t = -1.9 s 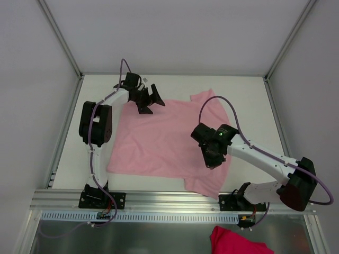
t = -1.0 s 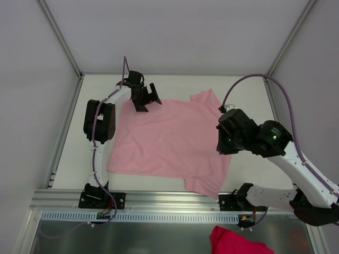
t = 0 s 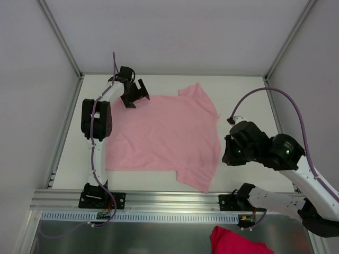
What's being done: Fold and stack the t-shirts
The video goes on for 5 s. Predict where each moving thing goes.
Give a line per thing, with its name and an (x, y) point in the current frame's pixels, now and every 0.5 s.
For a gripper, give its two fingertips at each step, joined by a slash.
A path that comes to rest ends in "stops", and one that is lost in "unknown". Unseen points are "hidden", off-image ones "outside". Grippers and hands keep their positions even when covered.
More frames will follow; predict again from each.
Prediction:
robot's left gripper: (135, 107)/(149, 99) (128, 105)/(143, 96) (124, 143)/(139, 134) (122, 156)/(138, 147) (104, 162)/(122, 152) (102, 168)/(119, 157) (104, 170)/(120, 159) (104, 171)/(119, 160) (103, 173)/(118, 162) (100, 171)/(113, 158) (96, 171)/(108, 156)
robot's right gripper: (224, 159)/(224, 159) (208, 188)/(225, 185) (200, 188)/(214, 186) (199, 186)/(213, 184) (198, 186)/(212, 184) (199, 185)/(212, 183) (201, 184)/(215, 181) (201, 184)/(215, 181) (199, 182)/(212, 180) (199, 185)/(212, 182) (199, 186)/(212, 183)

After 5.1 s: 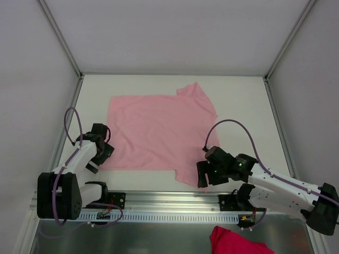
robot's left gripper: (96, 171)/(107, 156) (98, 167)/(104, 159) (99, 168)/(103, 162) (99, 167)/(102, 164) (100, 167)/(102, 164) (101, 165)/(101, 165) (104, 160)/(104, 160) (99, 162)/(108, 152) (101, 171)/(108, 164) (104, 168)/(105, 168) (104, 163)/(104, 162)
robot's right gripper: (199, 186)/(212, 183) (198, 186)/(211, 184) (198, 187)/(211, 183) (197, 187)/(211, 184) (201, 187)/(207, 186) (205, 187)/(205, 187) (201, 184)/(201, 184) (198, 178)/(198, 178) (198, 179)/(198, 179) (199, 180)/(199, 180) (200, 170)/(200, 170)

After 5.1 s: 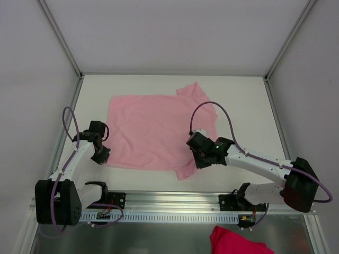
pink t-shirt: (163, 132) (162, 129) (162, 127) (162, 124) (162, 123) stops
robot's left gripper: (104, 162)/(104, 161) (104, 155)/(104, 155) (104, 146)/(105, 146) (105, 143)/(105, 142) (105, 137)/(106, 137) (104, 134)/(104, 134) (104, 134)/(104, 133) (104, 131)/(104, 130) (105, 129)/(105, 128) (105, 129)/(106, 128) (99, 132)/(113, 121)
robot's right gripper: (199, 165)/(199, 165) (203, 151)/(203, 151) (207, 147)/(207, 147) (208, 141)/(208, 141) (207, 130)/(207, 130) (204, 131)/(204, 131) (203, 130)/(203, 130) (207, 124)/(207, 124) (207, 124)/(207, 124) (205, 122)/(205, 122) (201, 126)/(215, 118)

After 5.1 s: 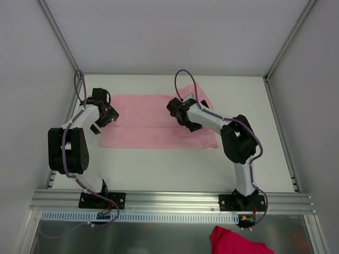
robot's left gripper: (100, 132)/(114, 120) (106, 107)/(120, 95) (111, 102)/(124, 91) (113, 98)/(125, 86) (128, 117)/(140, 107) (137, 126)/(143, 121) (139, 128)/(139, 128) (140, 134)/(141, 134) (135, 143)/(136, 143) (131, 152)/(131, 151) (135, 133)/(135, 133)
robot's right gripper: (203, 126)/(216, 118) (209, 92)/(224, 89) (205, 102)/(220, 104) (197, 89)/(209, 91) (194, 117)/(194, 117) (191, 132)/(191, 132) (186, 133)/(186, 133) (185, 136)/(185, 136) (188, 143)/(188, 143) (194, 149)/(194, 149) (189, 136)/(189, 136)

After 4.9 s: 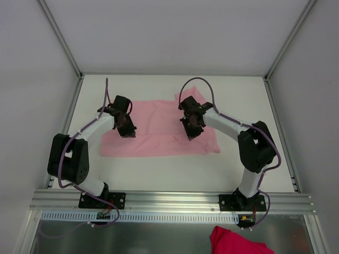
pink t-shirt: (161, 126) (161, 126) (161, 128) (162, 132) (163, 134) stops
robot's left gripper: (134, 136)/(134, 136) (136, 136)/(137, 136) (136, 140)/(136, 140) (135, 143)/(135, 143) (135, 148)/(135, 148) (132, 137)/(141, 134) (130, 112)/(145, 104) (116, 108)/(130, 97) (113, 107)/(126, 96) stops
robot's right gripper: (190, 139)/(190, 139) (186, 137)/(186, 137) (186, 137)/(186, 137) (188, 144)/(188, 144) (189, 147)/(189, 147) (186, 140)/(195, 136) (181, 96)/(195, 93) (195, 109)/(208, 108) (201, 99)/(213, 99) (199, 91)/(211, 91) (196, 95)/(207, 95)

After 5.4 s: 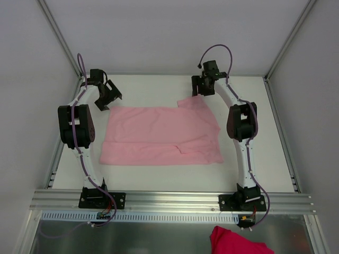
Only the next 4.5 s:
pink t-shirt: (164, 134) (164, 134) (164, 134) (164, 134) (164, 134) (164, 135) (164, 135) (163, 138) (163, 142) (163, 144)
robot's left gripper: (109, 108)/(120, 99) (109, 110)/(120, 101) (112, 109)/(117, 105) (113, 111)/(117, 108) (115, 110)/(115, 110) (115, 110)/(115, 110) (114, 112)/(115, 112) (112, 114)/(112, 113) (110, 120)/(111, 120) (110, 125)/(110, 125)
robot's right gripper: (193, 96)/(204, 95) (193, 100)/(204, 99) (195, 101)/(203, 101) (196, 101)/(202, 101) (198, 102)/(198, 102) (197, 104)/(197, 104) (200, 100)/(200, 100) (205, 118)/(205, 118) (212, 120)/(212, 120) (214, 129)/(214, 129)

